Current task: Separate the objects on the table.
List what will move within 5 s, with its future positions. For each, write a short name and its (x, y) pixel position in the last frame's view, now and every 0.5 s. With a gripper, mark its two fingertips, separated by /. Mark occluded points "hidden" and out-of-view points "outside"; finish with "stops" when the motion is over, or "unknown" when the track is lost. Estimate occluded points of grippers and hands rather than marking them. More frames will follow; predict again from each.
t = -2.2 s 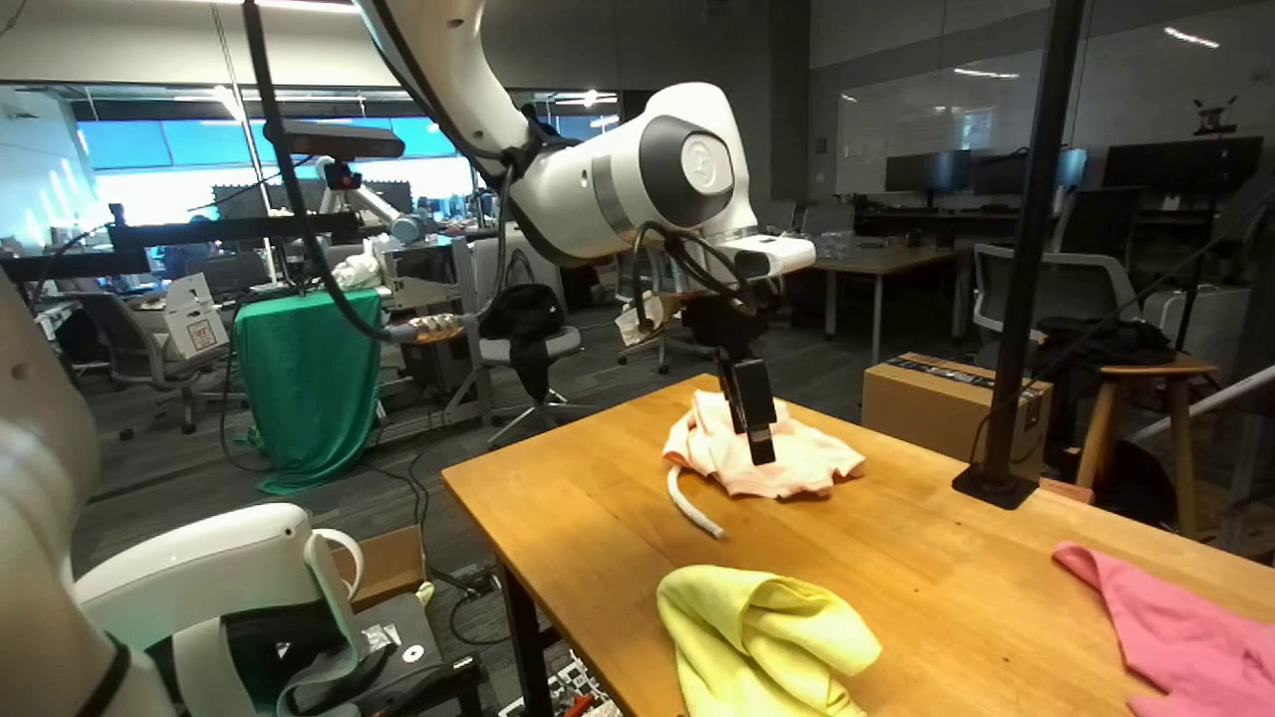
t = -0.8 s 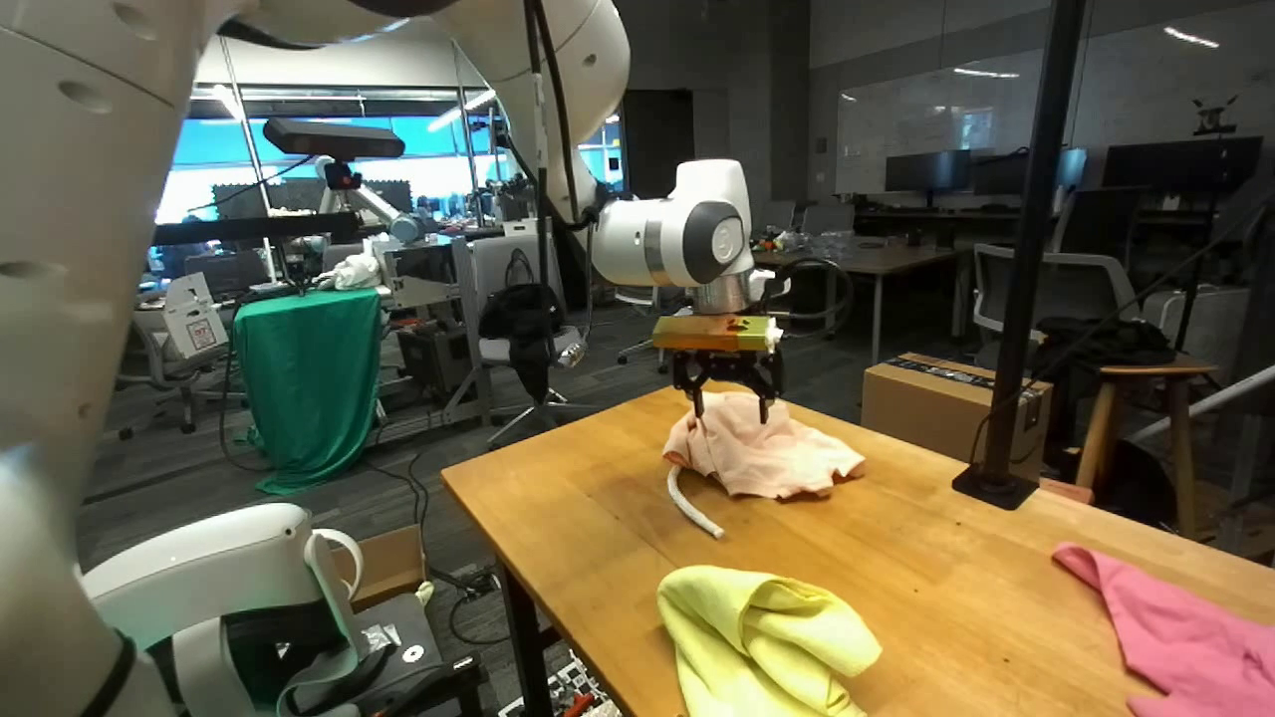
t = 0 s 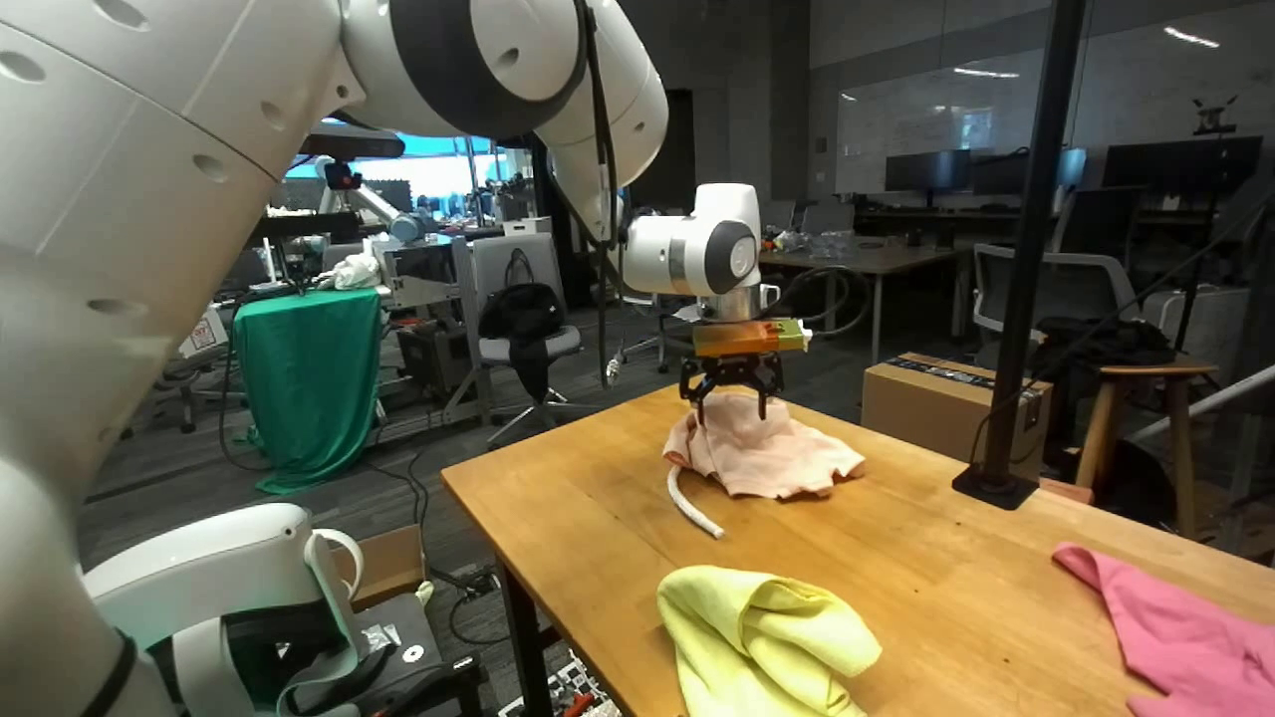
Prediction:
peach cloth: (761, 448) (441, 443) (761, 450) (761, 452) (761, 448) (769, 425) (777, 402) (786, 400) (795, 398) (815, 430) (819, 460)
white rope: (745, 470) (422, 464) (745, 470) stops
gripper: (760, 416)/(704, 421) (767, 417)/(712, 421) (760, 429)/(713, 430) (742, 433)/(727, 433) (740, 425)/(736, 425) (762, 366)/(758, 366) (785, 324)/(781, 324) (791, 303)/(787, 303) (802, 315)/(798, 315) (826, 342)/(822, 342) (829, 373)/(825, 373)

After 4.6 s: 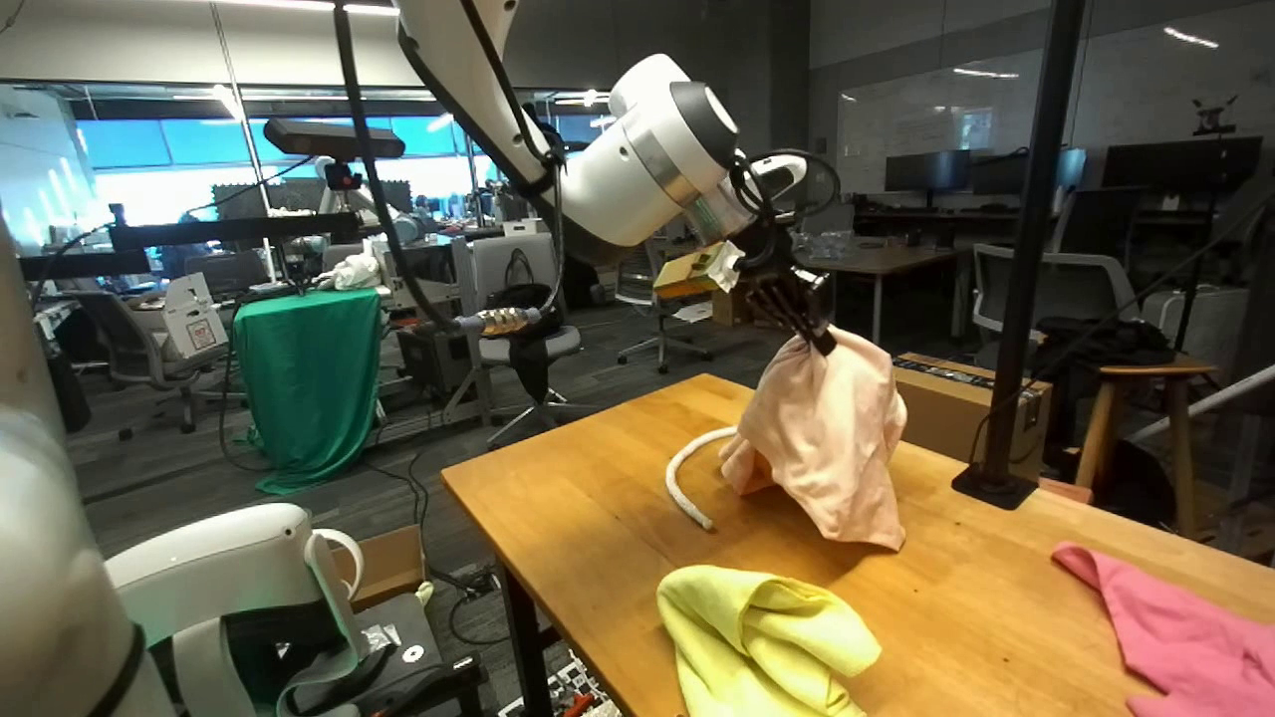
peach cloth: (819, 436) (818, 466) (809, 500) (806, 506) stops
gripper: (829, 347)/(826, 347) (824, 380)/(820, 380) (798, 434)/(795, 433) (794, 478)/(790, 477) (797, 480)/(781, 474) (798, 440)/(760, 428) (783, 404)/(742, 392) (754, 397)/(713, 377) (731, 412)/(688, 393) (768, 417)/(718, 411) (801, 411)/(746, 411)

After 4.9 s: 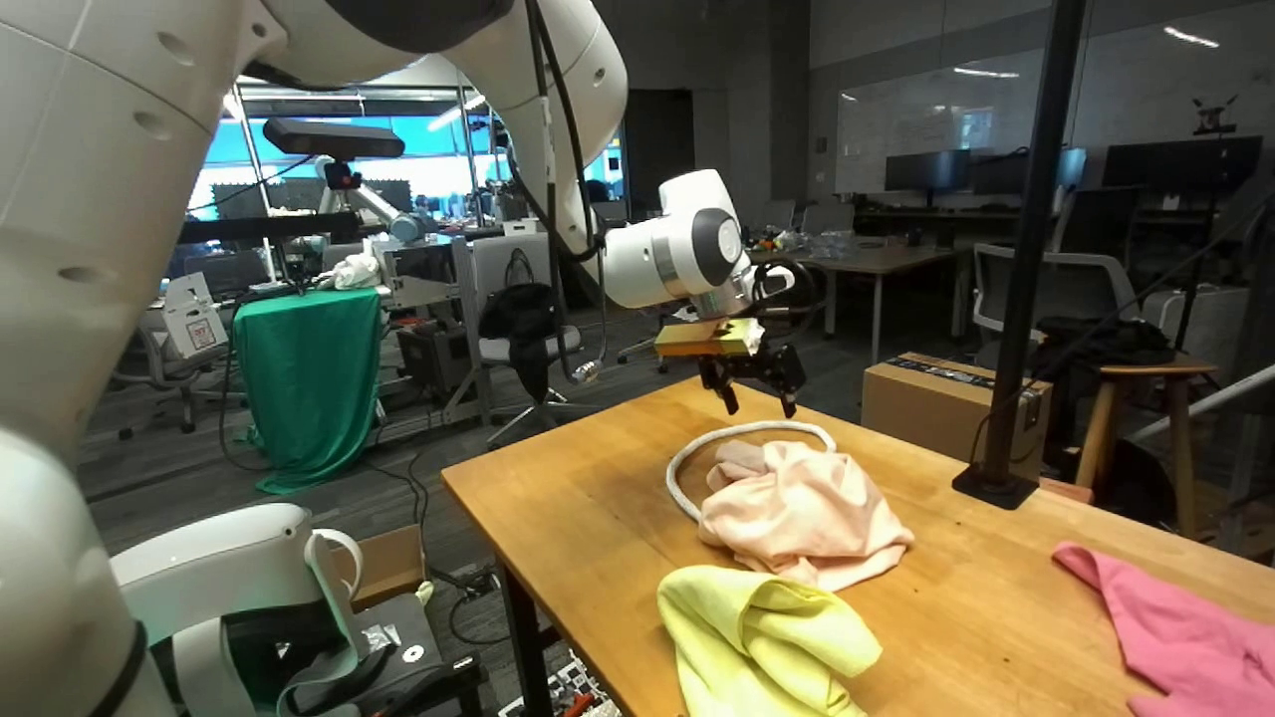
gripper: (790, 413)/(737, 411) (835, 411)/(775, 415) (839, 411)/(779, 415) (835, 418)/(777, 418) (837, 434)/(777, 433) (836, 444)/(777, 442) (840, 448)/(781, 445) (845, 452)/(786, 449) (852, 457)/(792, 453) (857, 463)/(797, 458) (859, 465)/(798, 459)

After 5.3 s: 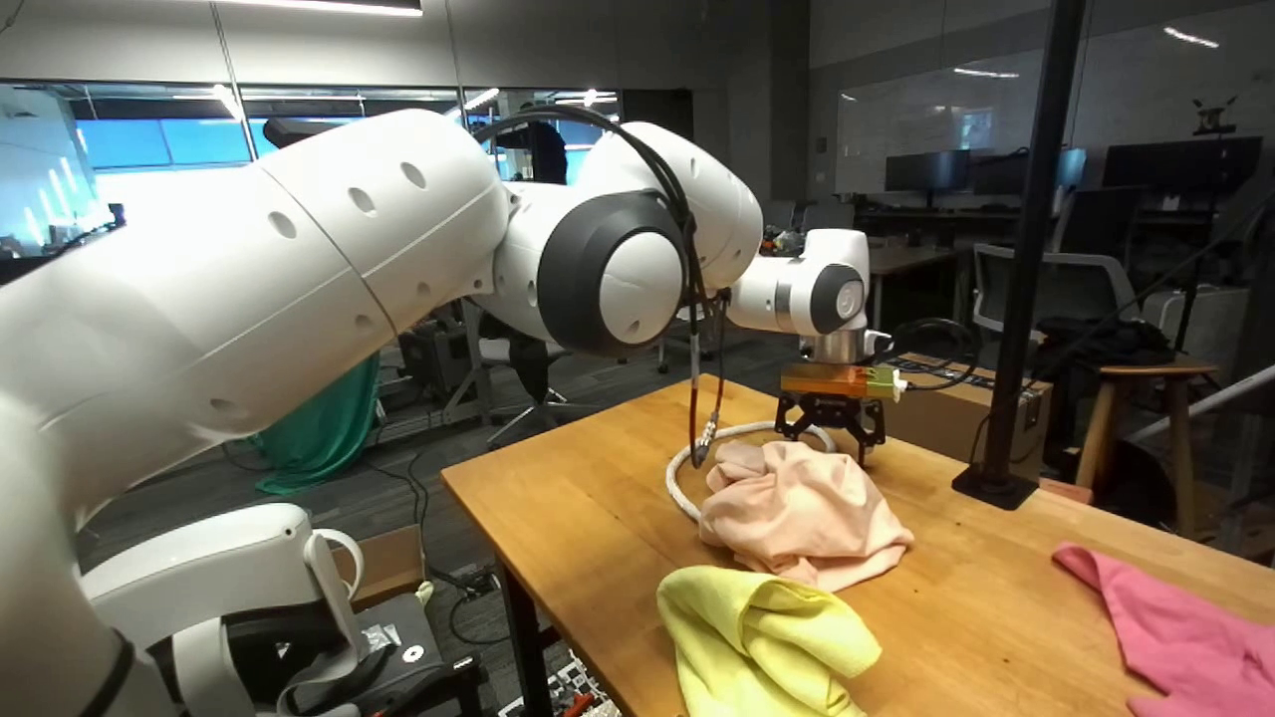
gripper: (860, 467)/(800, 460) (849, 465)/(817, 461) (837, 463)/(829, 462) (826, 447)/(815, 446) (801, 419)/(791, 419) (799, 421)/(789, 420) (837, 433)/(800, 433) (856, 435)/(796, 435) (858, 444)/(798, 441) (851, 454)/(791, 448) (846, 463)/(786, 456)

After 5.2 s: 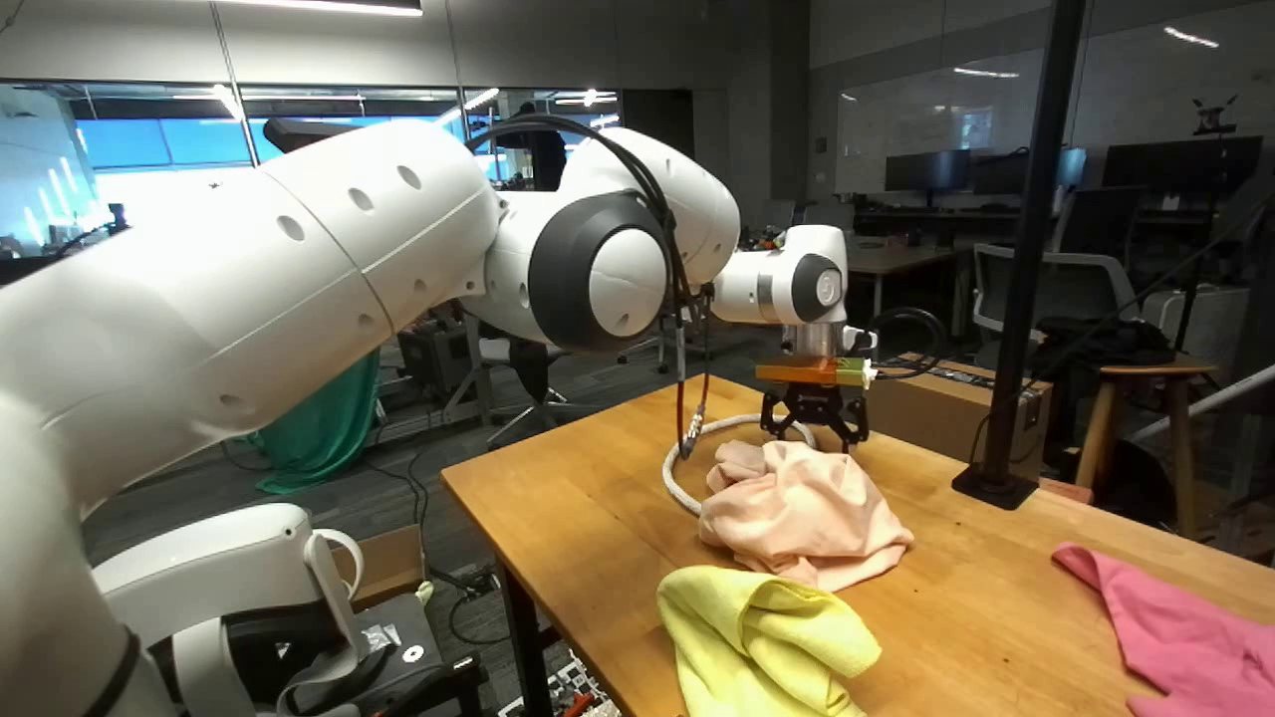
white rope: (735, 462) (735, 462) (735, 462) (733, 461) (729, 458) (720, 452) (709, 448) (701, 449) (689, 452) (675, 455) (663, 453)
gripper: (845, 465)/(786, 458) (829, 464)/(798, 459) (817, 462)/(808, 460) (817, 462)/(808, 460) (804, 446)/(795, 444) (786, 414)/(777, 413) (760, 399)/(751, 399) (736, 393)/(727, 393) (717, 404)/(709, 404) (690, 413)/(682, 411) (669, 412)/(663, 408)

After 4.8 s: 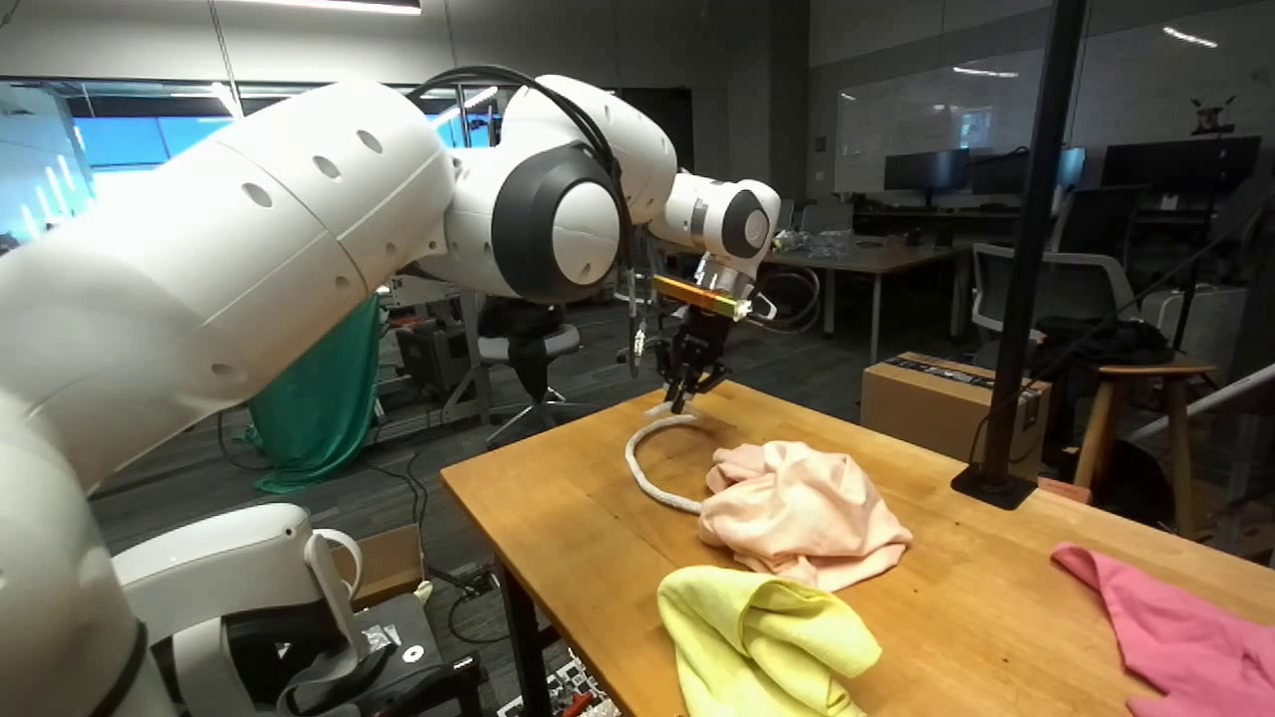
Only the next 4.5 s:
white rope: (667, 454) (657, 452) (651, 452) (646, 460) (642, 463) (635, 457) (623, 460) (609, 463) (597, 459) (591, 457)
gripper: (677, 413)/(670, 409) (656, 408)/(650, 403) (649, 409)/(645, 403) (642, 441)/(637, 436) (640, 437)/(634, 434) (631, 412)/(625, 410) (608, 418)/(601, 416) (582, 423)/(576, 419) (564, 412)/(559, 406) (559, 413)/(555, 407)

